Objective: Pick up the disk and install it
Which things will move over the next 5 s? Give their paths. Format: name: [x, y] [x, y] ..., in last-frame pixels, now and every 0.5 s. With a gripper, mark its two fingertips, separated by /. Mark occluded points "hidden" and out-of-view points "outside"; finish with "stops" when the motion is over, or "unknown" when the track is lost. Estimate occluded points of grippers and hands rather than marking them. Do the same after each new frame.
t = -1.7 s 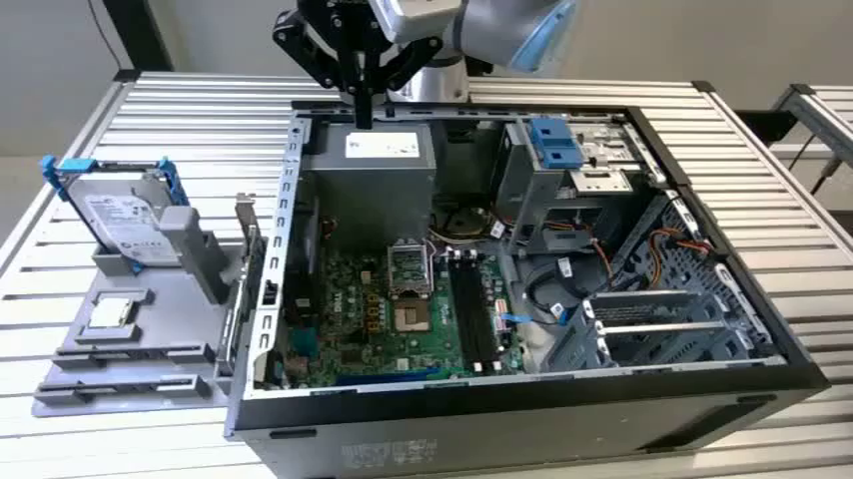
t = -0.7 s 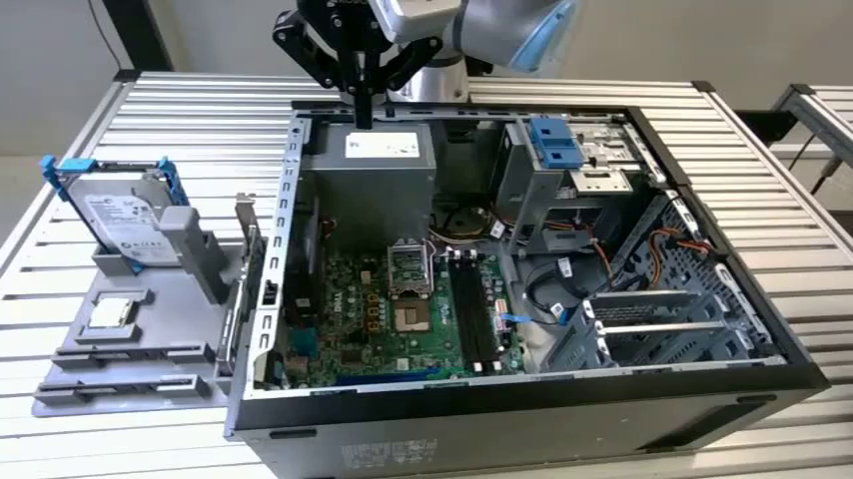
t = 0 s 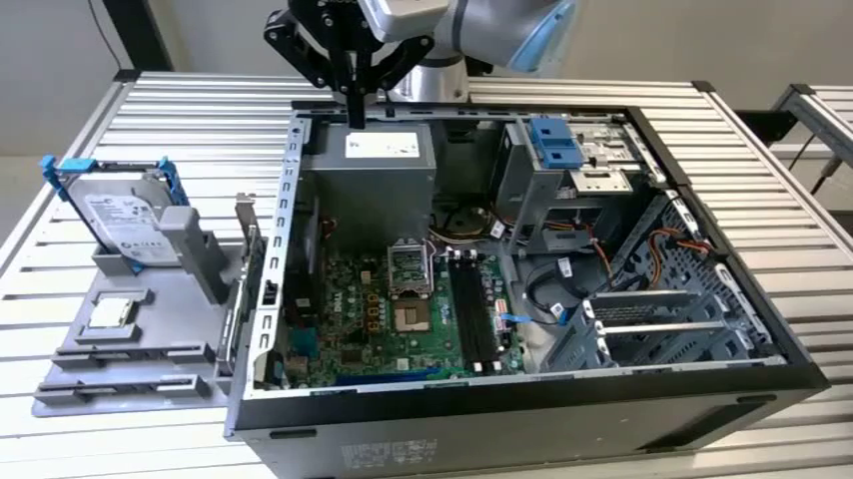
gripper: [360, 125]/[360, 125] [352, 124]/[352, 124] [342, 123]/[342, 123] [332, 121]/[332, 121] [322, 118]/[322, 118] [313, 116]/[313, 116] [305, 114]/[305, 114] [296, 113]/[296, 113] [288, 112]/[288, 112] [278, 111]/[278, 111] [268, 110]/[268, 110]

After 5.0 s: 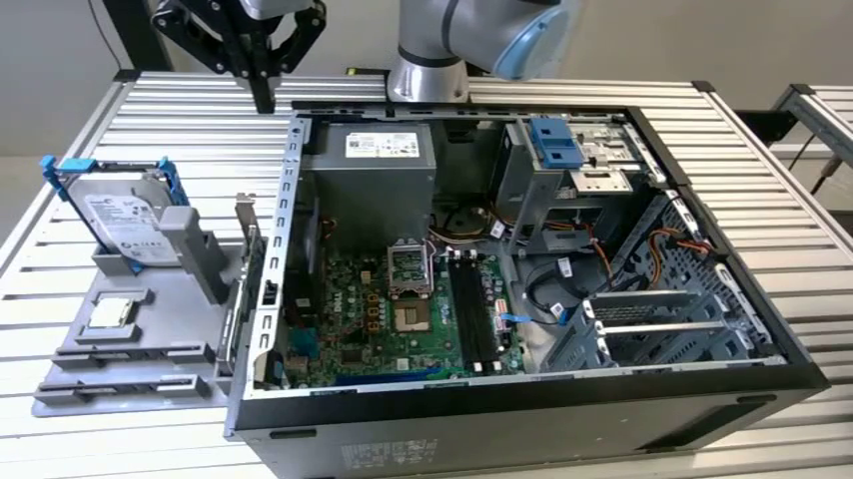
gripper: [268, 110]/[268, 110] [256, 109]/[256, 109] [244, 110]/[244, 110] [225, 111]/[225, 111] [208, 112]/[208, 112] [193, 113]/[193, 113] [177, 113]/[177, 113] [158, 114]/[158, 114] [138, 115]/[138, 115] [118, 115]/[118, 115] [99, 116]/[99, 116]

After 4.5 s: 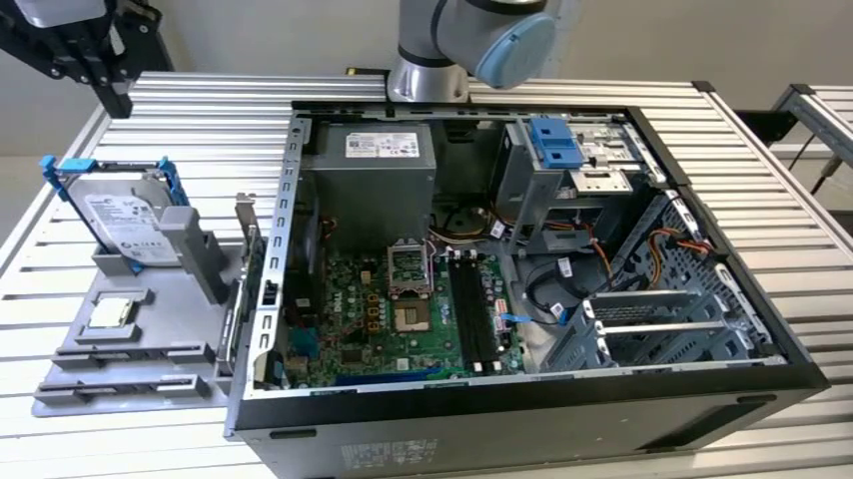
gripper: [118, 115]/[118, 115] [99, 116]/[99, 116] [82, 116]/[82, 116] [65, 117]/[65, 117] [54, 118]/[54, 118] [52, 120]/[52, 120] [48, 126]/[48, 126] stops

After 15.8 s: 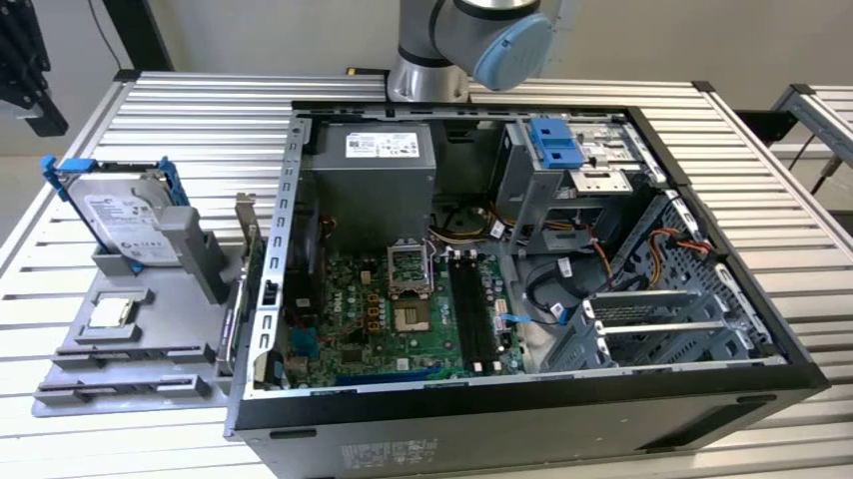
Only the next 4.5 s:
gripper: [48, 134]/[48, 134] [48, 135]/[48, 135] [49, 136]/[49, 136] [49, 136]/[49, 136] [49, 136]/[49, 136] [58, 95]/[20, 157] [58, 95]/[20, 158] [58, 96]/[21, 158] [64, 104]/[27, 166] [69, 112]/[34, 174]

